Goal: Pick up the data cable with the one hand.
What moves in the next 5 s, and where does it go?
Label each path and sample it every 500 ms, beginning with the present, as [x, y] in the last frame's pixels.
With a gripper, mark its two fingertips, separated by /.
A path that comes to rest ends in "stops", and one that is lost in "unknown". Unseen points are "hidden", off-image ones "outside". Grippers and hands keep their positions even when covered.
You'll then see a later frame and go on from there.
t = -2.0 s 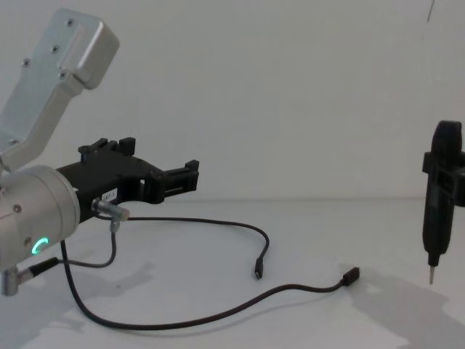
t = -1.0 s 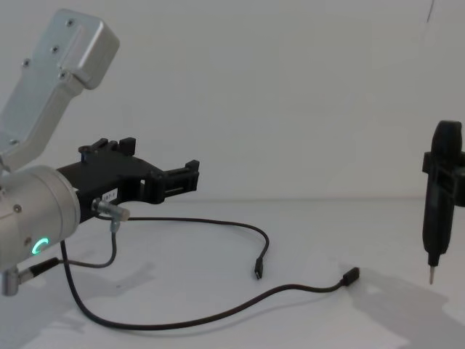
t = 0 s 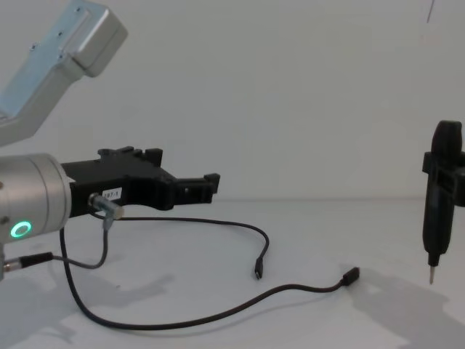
black data cable: [190, 278] [190, 278] [190, 278] [190, 278] [190, 278] [190, 278] [195, 280] [192, 272] [190, 264] [187, 256] [183, 248]
black voltage tester pen: [441, 195] [441, 195] [441, 195] [441, 195] [441, 195] [441, 195] [441, 195] [439, 148] [437, 101] [433, 63] [422, 59]
robot's left gripper: [164, 150]/[218, 177] [188, 186]/[235, 214] [226, 236]/[269, 266] [248, 261]/[295, 289] [270, 278]/[319, 307] [288, 290]/[320, 308] [299, 296]/[308, 302] [301, 297]/[304, 299] [290, 273]/[293, 275] [268, 234]/[270, 237] [260, 221]/[262, 224]
robot's right gripper: [430, 163]/[449, 160] [430, 163]/[449, 160] [430, 163]/[449, 160] [430, 163]/[449, 160] [430, 163]/[449, 160] [430, 163]/[449, 160] [430, 163]/[449, 160] [431, 154]/[450, 152] [436, 81]/[455, 82] [438, 14]/[454, 21] [429, 14]/[443, 23]

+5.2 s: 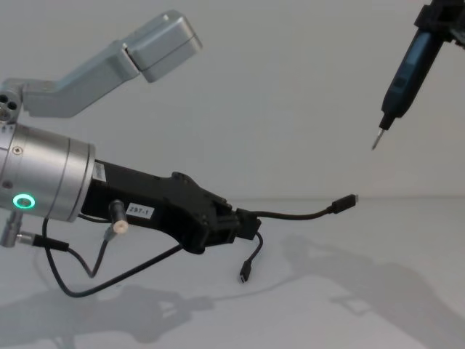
black voltage tester pen: [418, 58] [413, 74] [409, 89] [405, 99] [403, 107] [400, 108] [397, 105] [394, 104] [393, 106] [392, 108] [393, 99]
robot's right gripper: [423, 22]/[437, 31] [411, 45]/[426, 54] [407, 62]/[421, 70] [405, 67]/[419, 75] [402, 78]/[416, 85] [401, 74]/[415, 82] [397, 72]/[411, 81] [394, 76]/[408, 85] [393, 77]/[407, 85] [393, 76]/[407, 84] [402, 47]/[417, 54]

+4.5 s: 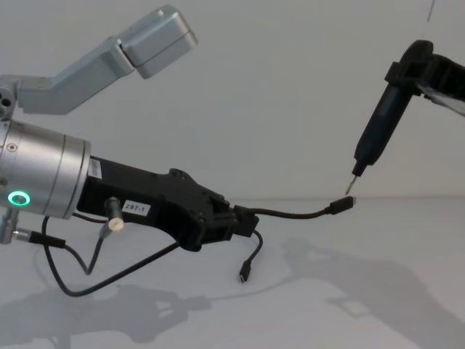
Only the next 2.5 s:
black voltage tester pen: [392, 108] [393, 99] [394, 91] [394, 88] [392, 95] [389, 101]
robot's right gripper: [393, 76]/[407, 84] [402, 47]/[417, 54] [401, 45]/[415, 52] [391, 58]/[405, 65] [389, 64]/[403, 70] [389, 70]/[404, 76]

